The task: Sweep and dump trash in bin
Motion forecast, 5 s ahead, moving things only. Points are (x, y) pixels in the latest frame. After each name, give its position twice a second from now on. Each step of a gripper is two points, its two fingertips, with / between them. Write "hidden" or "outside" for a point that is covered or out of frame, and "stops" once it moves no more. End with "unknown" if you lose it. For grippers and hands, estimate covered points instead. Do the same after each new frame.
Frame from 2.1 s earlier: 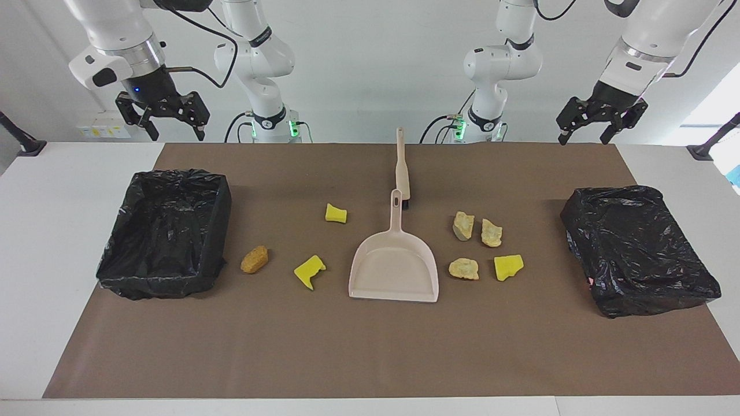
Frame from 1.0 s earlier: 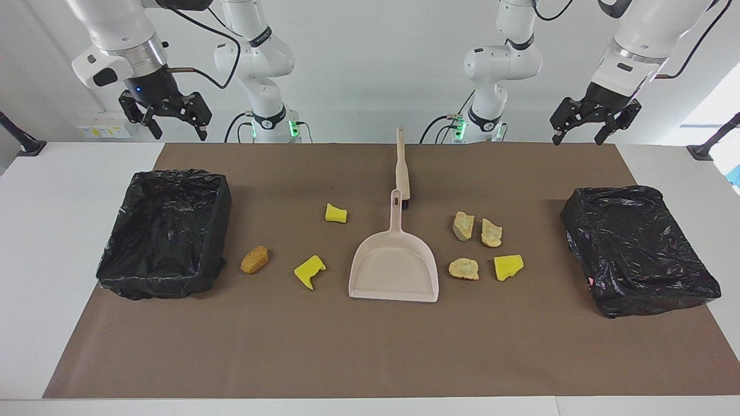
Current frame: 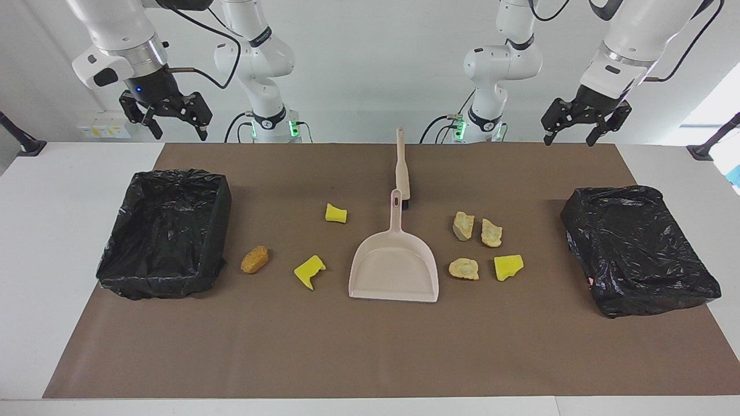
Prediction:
beige hand brush: (402, 172) (402, 172) (402, 172) (402, 172) (402, 172) (402, 172) (402, 172) (400, 171) (430, 168) (485, 189) (548, 223)
robot's left gripper: (550, 142)/(589, 143) (523, 144)/(561, 146) (472, 150)/(507, 154) (417, 134)/(449, 136) (391, 139)/(418, 142) (384, 145)/(410, 147) (390, 147)/(406, 149) (395, 148)/(403, 149) (417, 137)/(425, 137) (484, 144)/(494, 144) (542, 184)/(552, 184)
robot's right gripper: (162, 136)/(203, 138) (162, 136)/(203, 138) (162, 136)/(203, 138) (162, 136)/(203, 138) (162, 136)/(203, 138) (169, 136)/(211, 137) (203, 155)/(244, 155) (234, 170)/(274, 172) (278, 198)/(314, 200) (343, 206)/(376, 209) (376, 206)/(405, 209)

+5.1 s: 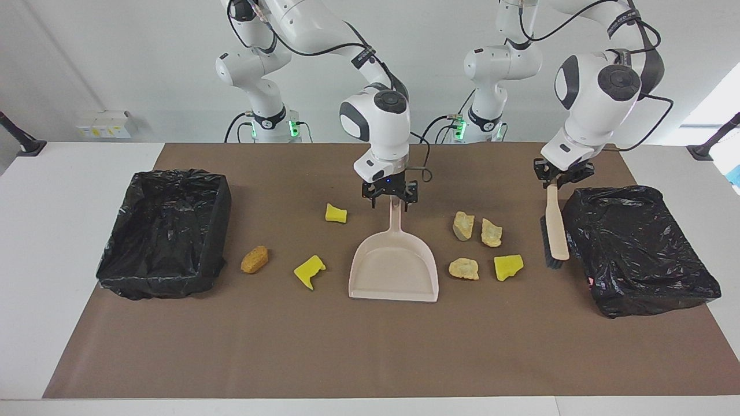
beige dustpan: (394, 261) (394, 261) (383, 261) (384, 258) (386, 249) (382, 239) (381, 237) (381, 233) stops
beige hand brush: (555, 226) (556, 230) (558, 234) (561, 244) (550, 247) (521, 242) (481, 238) (441, 226) (455, 209) (498, 200) (500, 207)
pale dumpling: (491, 233) (491, 233) (491, 233) (491, 233) (491, 233) (489, 232) (483, 229) (482, 226) (482, 226) (482, 226) (475, 227)
pale dumpling: (464, 269) (464, 269) (464, 269) (464, 269) (464, 269) (461, 270) (444, 275) (420, 281) stops
yellow sponge piece: (508, 267) (508, 267) (508, 267) (508, 267) (508, 267) (499, 268) (465, 273) (427, 268) (414, 261) stops
robot's left gripper: (545, 186)/(556, 187) (550, 189)/(561, 191) (551, 191)/(561, 192) (555, 206)/(565, 207) (537, 209)/(547, 209) (510, 206)/(519, 206) (474, 205)/(483, 205) (433, 195)/(442, 197) (448, 167)/(457, 168) (498, 165)/(508, 164) (486, 176)/(494, 174)
robot's right gripper: (375, 207)/(405, 210) (380, 209)/(398, 211) (378, 209)/(390, 209) (352, 210)/(363, 207) (339, 217)/(346, 209) (330, 221)/(334, 212) (330, 221)/(333, 212) (330, 221)/(332, 212) (329, 221)/(331, 211) (334, 222)/(336, 213) (335, 222)/(337, 212)

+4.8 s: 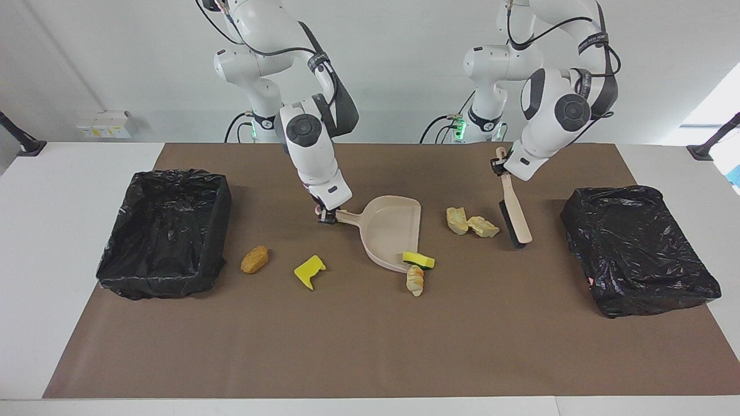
beige hand brush: (513, 208) (474, 205) (437, 205) (425, 211) (450, 231) (460, 260) (454, 267) (468, 280) (480, 288) (458, 263) (442, 239)
pale dumpling: (457, 220) (442, 217) (417, 213) (390, 216) stops
pale dumpling: (482, 226) (461, 229) (424, 226) (406, 229) stops
pale dumpling: (415, 281) (417, 280) (417, 280) (417, 280) (418, 280) (423, 282) (431, 281) (432, 281) (432, 281) (429, 277) (414, 261)
yellow sponge piece: (419, 260) (420, 260) (420, 260) (420, 260) (420, 260) (422, 260) (429, 260) (429, 260) (429, 260) (426, 257) (415, 244)
robot's left gripper: (499, 175)/(508, 173) (454, 176)/(462, 173) (417, 176)/(425, 174) (409, 177)/(417, 176) (451, 195)/(461, 197) (476, 226)/(485, 231) (472, 236)/(480, 241) (483, 244)/(492, 248) (494, 255)/(504, 259) (477, 229)/(485, 234) (453, 204)/(461, 206)

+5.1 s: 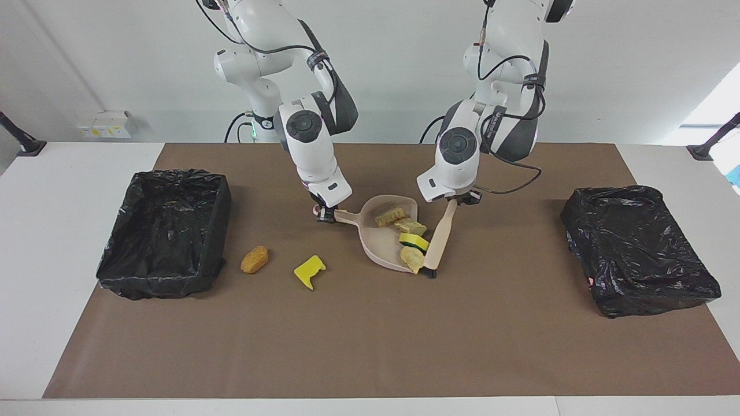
beige dustpan: (383, 230) (388, 232) (390, 233) (392, 231) (383, 226) (338, 219) (253, 218) (178, 212) (119, 204) (95, 189) (88, 171)
beige hand brush: (441, 237) (421, 223) (440, 219) (468, 208) (483, 189) (461, 185) (414, 188) (395, 192) (390, 193) stops
pale dumpling: (391, 215) (386, 215) (389, 216) (389, 214) (379, 208) (336, 200) (258, 199) (202, 200) (170, 205) (170, 209) (172, 210)
pale dumpling: (410, 226) (406, 222) (411, 224) (411, 222) (402, 216) (361, 210) (282, 211) (229, 211) (205, 211) stops
pale dumpling: (413, 259) (395, 250) (398, 251) (401, 249) (392, 244) (346, 239) (262, 237) (200, 236) (163, 239) stops
yellow sponge piece: (414, 243) (400, 234) (403, 235) (405, 233) (396, 227) (353, 221) (271, 220) (213, 220) (182, 224) (177, 221) (177, 220)
robot's left gripper: (450, 201)/(459, 204) (430, 187)/(439, 190) (440, 182)/(449, 184) (468, 169)/(478, 170) (479, 148)/(489, 149) (457, 150)/(466, 151) (398, 161)/(407, 161) (380, 163)/(388, 163) (380, 166)/(388, 166) (373, 168)/(392, 167) (379, 173)/(407, 170)
robot's right gripper: (333, 222)/(335, 212) (337, 225)/(339, 216) (339, 229)/(341, 220) (341, 231)/(343, 221) (331, 224)/(333, 214) (279, 214)/(282, 203) (189, 210)/(194, 199) (85, 187)/(91, 177) (33, 170)/(40, 160) (21, 158)/(28, 147) (3, 128)/(12, 117)

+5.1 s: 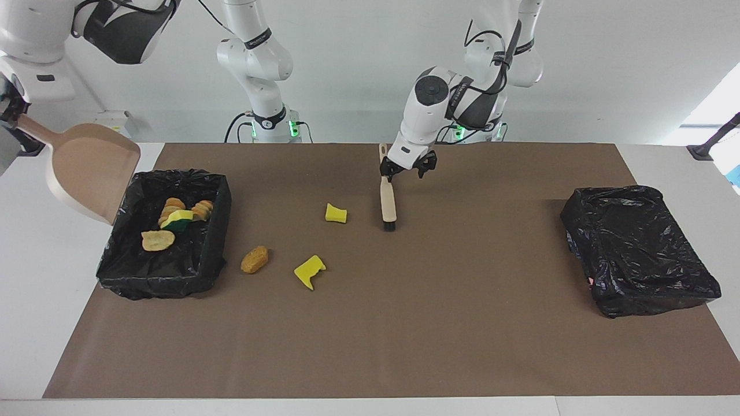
beige dustpan: (87, 166) (158, 174) (226, 193) (274, 220) (329, 246) (375, 270) (380, 295) stops
robot's left gripper: (388, 180)/(416, 176) (454, 200)/(485, 197) (515, 177)/(549, 180) (544, 131)/(582, 133) (545, 129)/(583, 132) (545, 129)/(583, 132) (544, 129)/(583, 132) (544, 129)/(583, 132) (544, 129)/(583, 132) (548, 138)/(587, 141) (544, 148)/(584, 152)
robot's right gripper: (8, 126)/(17, 115) (84, 134)/(93, 125) (174, 144)/(185, 137) (241, 158)/(255, 155) (313, 184)/(326, 182) (366, 209)/(378, 208) (378, 242)/(390, 243) (357, 229)/(392, 229) (302, 206)/(340, 202) (232, 194)/(274, 189) (173, 173)/(216, 170)

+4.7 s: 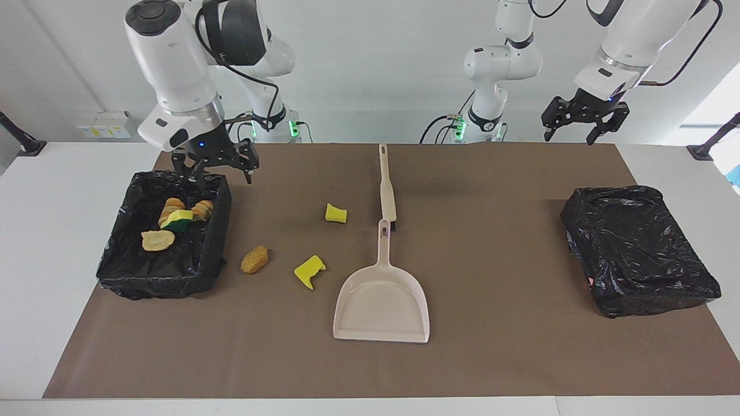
beige dustpan: (382, 300) (382, 300) (382, 300) (382, 300) (382, 300) (382, 300) (379, 302) (412, 296) (451, 287) (501, 268) (497, 244)
robot's left gripper: (548, 139)/(588, 142) (520, 163)/(559, 167) (450, 194)/(488, 200) (391, 228)/(425, 234) (365, 233)/(398, 238) (364, 238)/(396, 242) (375, 243)/(389, 245) (396, 243)/(407, 245) (453, 226)/(465, 231) (539, 216)/(550, 224) (553, 209)/(560, 219)
robot's right gripper: (205, 187)/(247, 181) (158, 160)/(201, 159) (158, 135)/(201, 135) (162, 138)/(204, 137) (162, 138)/(205, 137) (164, 135)/(206, 135) (169, 135)/(211, 134) stops

